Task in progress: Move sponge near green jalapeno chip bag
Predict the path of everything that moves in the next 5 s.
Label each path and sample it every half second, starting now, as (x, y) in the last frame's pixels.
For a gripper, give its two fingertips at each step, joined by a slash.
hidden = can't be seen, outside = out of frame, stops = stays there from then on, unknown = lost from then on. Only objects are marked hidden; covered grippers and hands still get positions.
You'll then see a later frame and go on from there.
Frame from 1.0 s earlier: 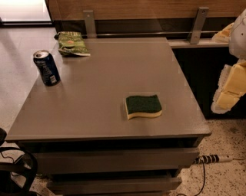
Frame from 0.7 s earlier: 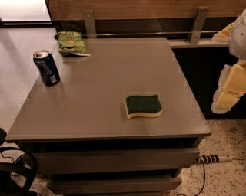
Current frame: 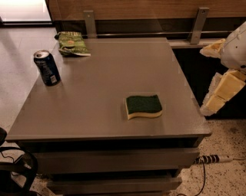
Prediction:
green and yellow sponge: (143, 107) (143, 107) (143, 107) (143, 107) (143, 107) (143, 107) (141, 108) (138, 108) (136, 108) (137, 103) (140, 87)
white gripper with yellow fingers: (200, 52)/(203, 113) (183, 61)/(184, 117) (173, 66)/(172, 120) (166, 70)/(163, 121) (160, 73)/(155, 122) (156, 78)/(151, 127) (149, 88)/(146, 127) (142, 97)/(142, 124) (142, 98)/(140, 121) (143, 94)/(141, 115) (146, 79)/(144, 97)

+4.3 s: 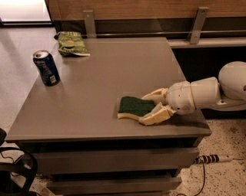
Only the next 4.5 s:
green and yellow sponge: (136, 109) (139, 92) (142, 76) (141, 62) (131, 55) (121, 47) (114, 42) (103, 41) stops
white gripper with yellow fingers: (142, 98)/(140, 121) (145, 84)/(143, 103) (148, 69)/(146, 85) (147, 57)/(144, 70) (137, 51)/(134, 62) (126, 44)/(123, 54) (118, 41)/(115, 50) (107, 40)/(103, 49) (104, 39)/(100, 49) (105, 39)/(101, 48)

